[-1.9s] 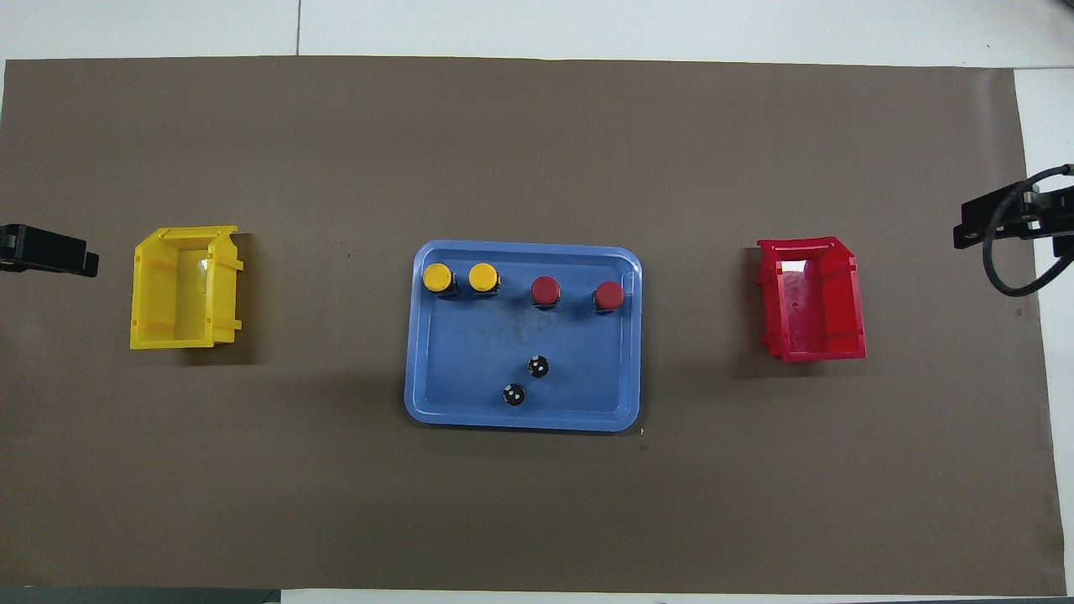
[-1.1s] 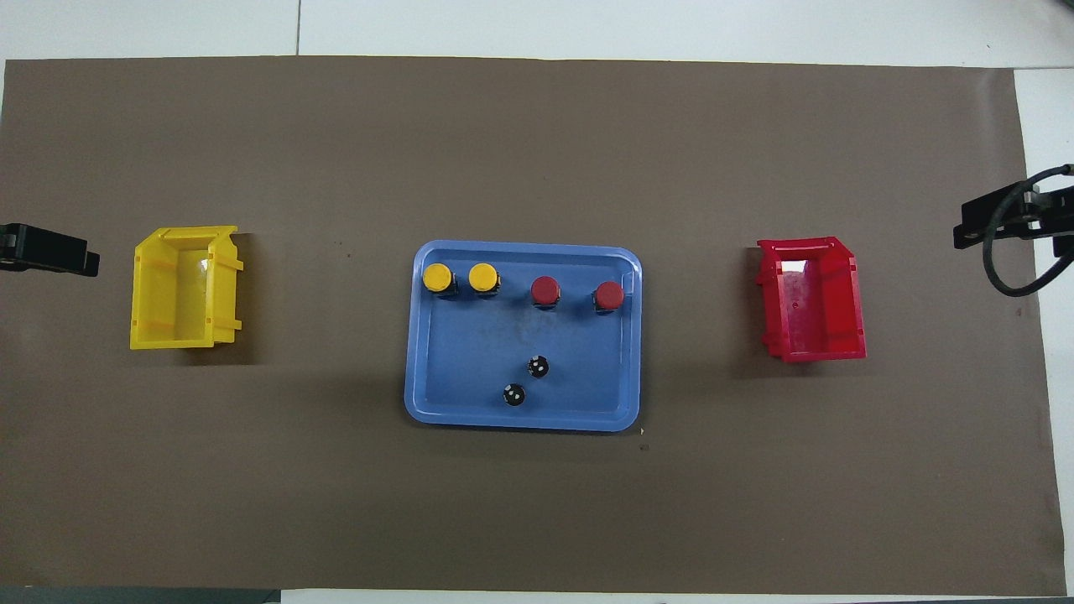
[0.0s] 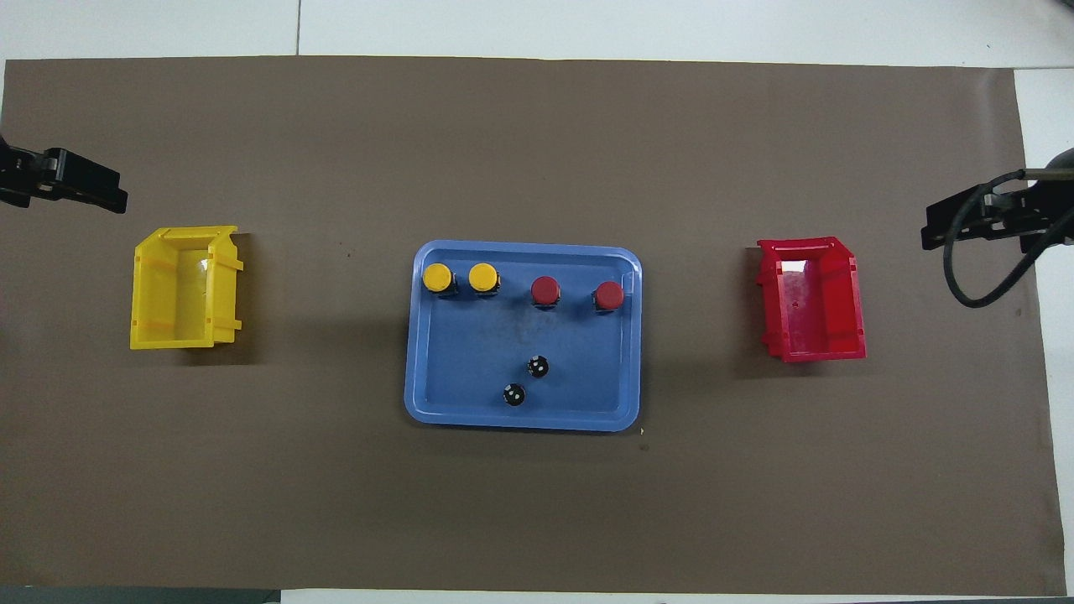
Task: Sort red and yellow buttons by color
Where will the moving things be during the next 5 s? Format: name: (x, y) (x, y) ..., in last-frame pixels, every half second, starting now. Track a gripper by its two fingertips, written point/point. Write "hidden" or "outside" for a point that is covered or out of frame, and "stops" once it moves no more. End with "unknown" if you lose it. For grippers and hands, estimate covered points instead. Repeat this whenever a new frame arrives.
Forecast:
red button: (607, 297) (607, 297) hidden (607, 297) (607, 297) (607, 297) hidden (869, 290) hidden hidden hidden
robot's left gripper: (113, 200)/(22, 196) (111, 211)/(20, 208) (108, 213)/(18, 209) (108, 213)/(18, 210) (110, 214)/(20, 211) (114, 217)/(26, 214) (206, 191)/(120, 197) (421, 249)/(352, 258) (448, 269)/(390, 277) (456, 268)/(411, 275) (449, 264)/(422, 268)
robot's right gripper: (1014, 239)/(921, 238) (718, 212)/(641, 207) (633, 250)/(573, 246) (635, 277)/(586, 275) (632, 286)/(589, 284) (623, 287)/(596, 286) (751, 252)/(718, 253) (889, 277)/(857, 281) (852, 289)/(822, 293) (831, 305)/(803, 309) (829, 314)/(802, 317)

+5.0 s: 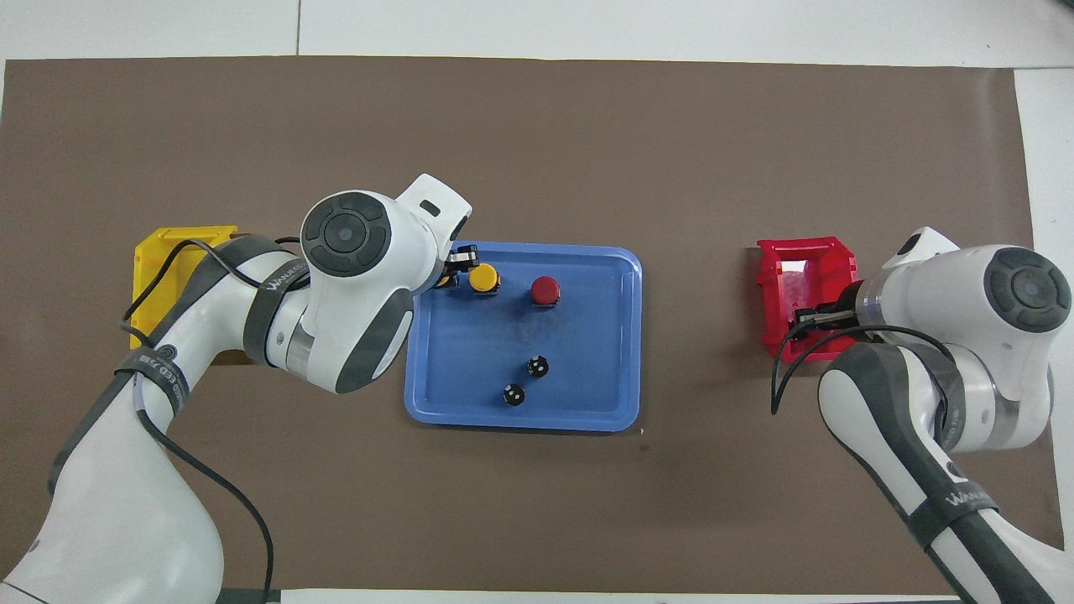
red button: (545, 292) (545, 292) (545, 292) (545, 292) hidden hidden hidden (685, 250) (817, 238) (819, 262) (810, 274)
yellow button: (438, 279) (324, 260) (211, 242) (154, 259) (171, 289) (179, 303) (180, 309) (181, 313) (181, 306) hidden hidden
robot's left gripper: (449, 264)/(422, 268) (377, 228)/(346, 235) (211, 210)/(179, 212) (164, 245)/(133, 247) (179, 278)/(151, 280) (189, 293)/(161, 295) (191, 295)/(164, 297) (196, 293)/(154, 295) (167, 251)/(97, 253) (367, 248)/(295, 257) (482, 250)/(418, 261)
robot's right gripper: (829, 314)/(802, 317) (847, 310)/(807, 316) (806, 273)/(759, 279) (604, 263)/(555, 262) (567, 269)/(522, 267) (568, 283)/(525, 283) (570, 279)/(543, 278) (738, 237)/(705, 238) (850, 225)/(819, 227) (842, 251)/(813, 253) (831, 266)/(804, 268)

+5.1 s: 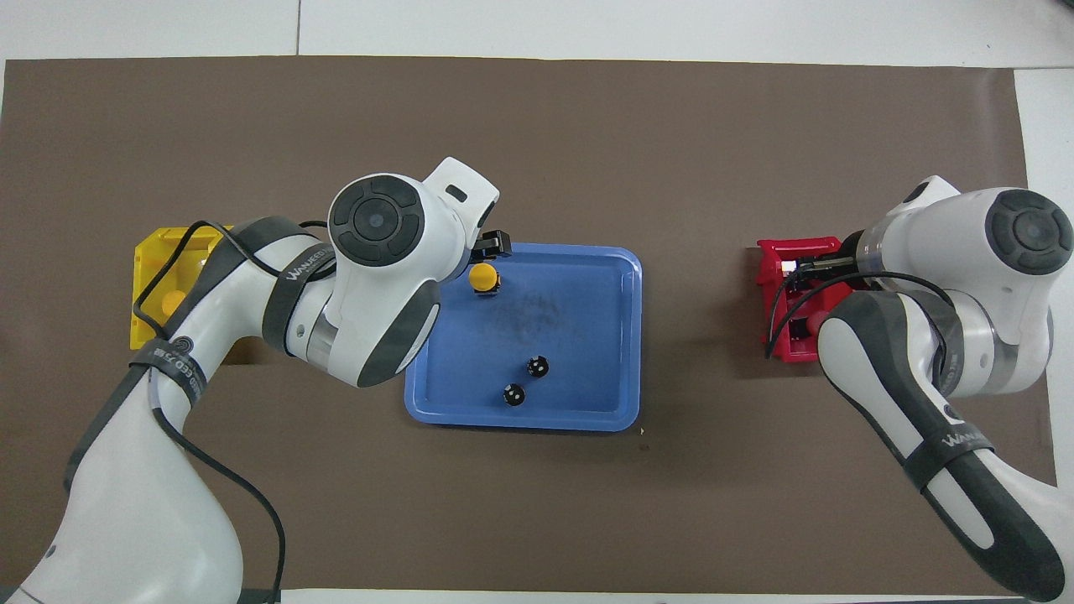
yellow button: (483, 279) (483, 279) (480, 272) (421, 252) (291, 229) (178, 212) (154, 226) (173, 250) (184, 262) stops
robot's left gripper: (485, 249)/(422, 260) (507, 260)/(449, 270) (494, 262)/(469, 268) (440, 227)/(411, 234) (278, 197)/(247, 201) (182, 194)/(152, 198) (164, 211)/(135, 214) (182, 236)/(154, 238) (196, 248)/(169, 250) (197, 240)/(153, 244) (170, 221)/(103, 225)
robot's right gripper: (830, 267)/(803, 269) (845, 268)/(795, 273) (905, 252)/(833, 259) (989, 268)/(901, 276) outside/(988, 275) outside/(981, 271) outside/(980, 263) stops

